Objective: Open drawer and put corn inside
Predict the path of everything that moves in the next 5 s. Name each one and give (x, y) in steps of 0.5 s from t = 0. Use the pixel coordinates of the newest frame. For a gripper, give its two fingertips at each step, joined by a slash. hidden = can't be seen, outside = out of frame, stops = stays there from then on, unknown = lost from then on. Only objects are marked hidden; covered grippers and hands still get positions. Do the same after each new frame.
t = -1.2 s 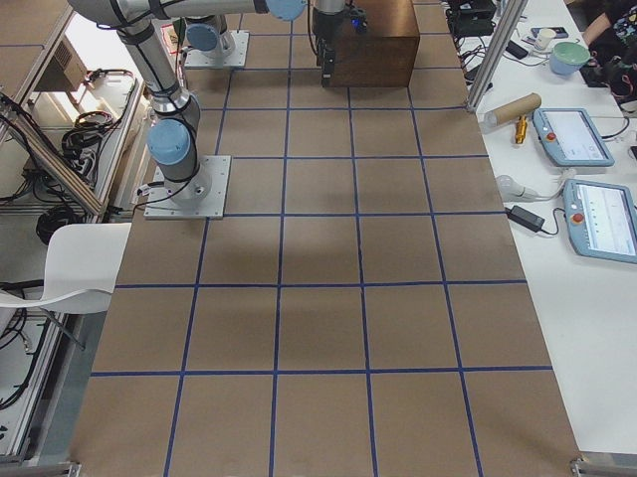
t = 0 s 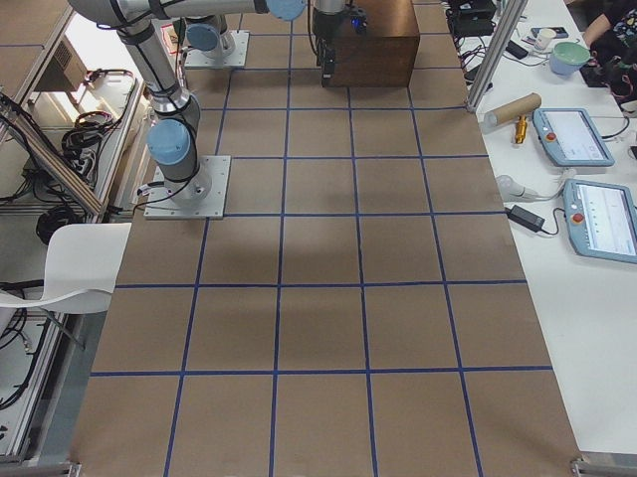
robot's left gripper: outside outside outside outside outside outside outside/(356, 4) (357, 5)/(359, 7) (358, 9)/(360, 11) (358, 14)/(360, 16) (357, 16)/(360, 18)

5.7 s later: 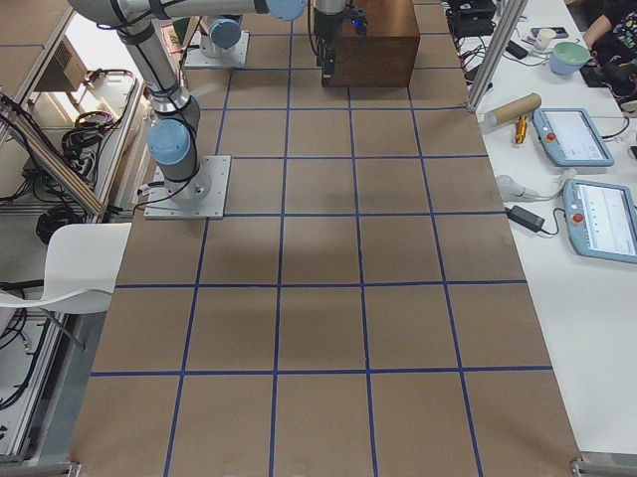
robot's left gripper: (357, 15)/(359, 17) (354, 11)/(357, 13) (352, 8)/(356, 9) (350, 4)/(354, 6) (348, 2)/(353, 4) (348, 1)/(352, 3) (347, 0)/(352, 1) outside outside outside outside/(342, 2)

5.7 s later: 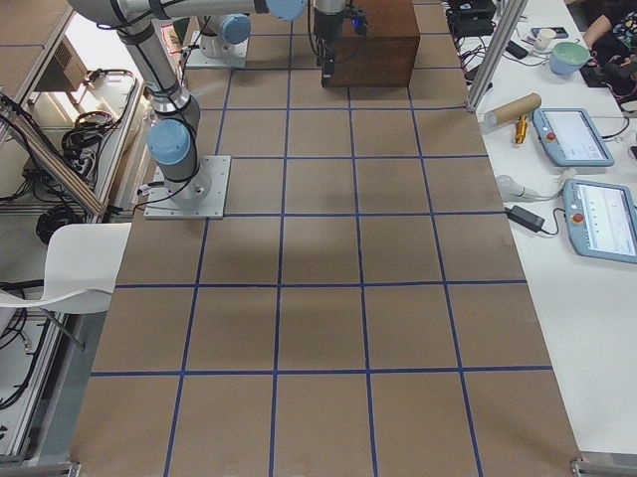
robot's left gripper: (342, 2)/(340, 9) (342, 3)/(341, 10) (341, 6)/(341, 9) (342, 6)/(341, 9) outside outside outside outside outside outside outside

